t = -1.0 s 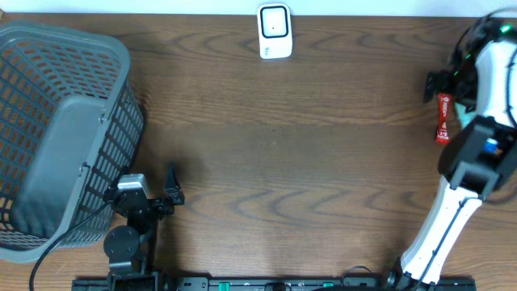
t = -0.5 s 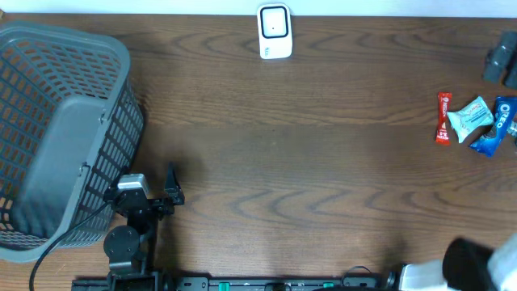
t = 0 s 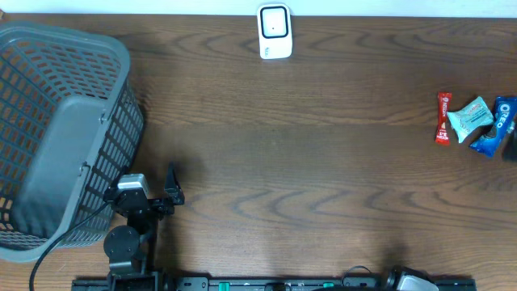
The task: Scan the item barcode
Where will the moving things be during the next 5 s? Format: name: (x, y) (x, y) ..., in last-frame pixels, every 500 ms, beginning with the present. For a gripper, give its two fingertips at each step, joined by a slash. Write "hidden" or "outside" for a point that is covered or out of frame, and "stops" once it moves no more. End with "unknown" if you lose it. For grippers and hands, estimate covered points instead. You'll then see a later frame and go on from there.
robot's right gripper: outside outside outside (451, 179)/outside (424, 160)/(488, 163) (411, 151)/(468, 156) (404, 153)/(454, 160) (395, 162)/(442, 168) stops

